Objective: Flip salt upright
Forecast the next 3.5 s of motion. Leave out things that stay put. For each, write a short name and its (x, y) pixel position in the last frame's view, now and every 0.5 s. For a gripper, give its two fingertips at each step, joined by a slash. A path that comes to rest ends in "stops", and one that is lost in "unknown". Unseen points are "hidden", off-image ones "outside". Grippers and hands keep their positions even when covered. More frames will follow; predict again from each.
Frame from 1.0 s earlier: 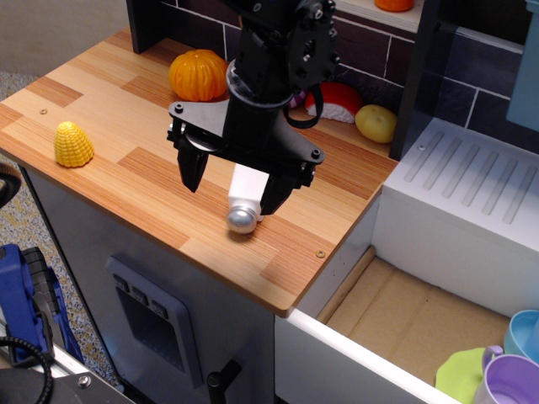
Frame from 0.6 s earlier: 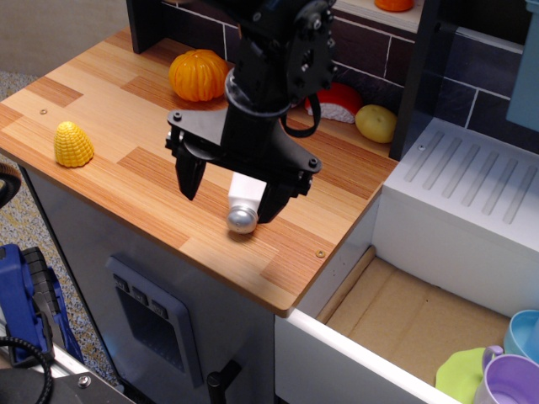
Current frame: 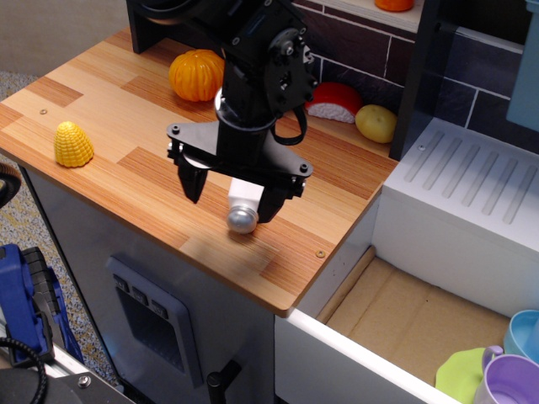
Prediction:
white salt shaker with silver cap: (247, 195) (247, 195) (247, 195) (246, 197) (249, 190) (232, 195) (200, 198) (182, 203)
black robot gripper: (195, 202)/(264, 222) (206, 200)/(269, 218) (212, 190)/(270, 207) (223, 202)/(271, 208) (224, 205)/(277, 195) (208, 207)/(260, 185) (173, 207)/(221, 177) (155, 211)/(205, 185)

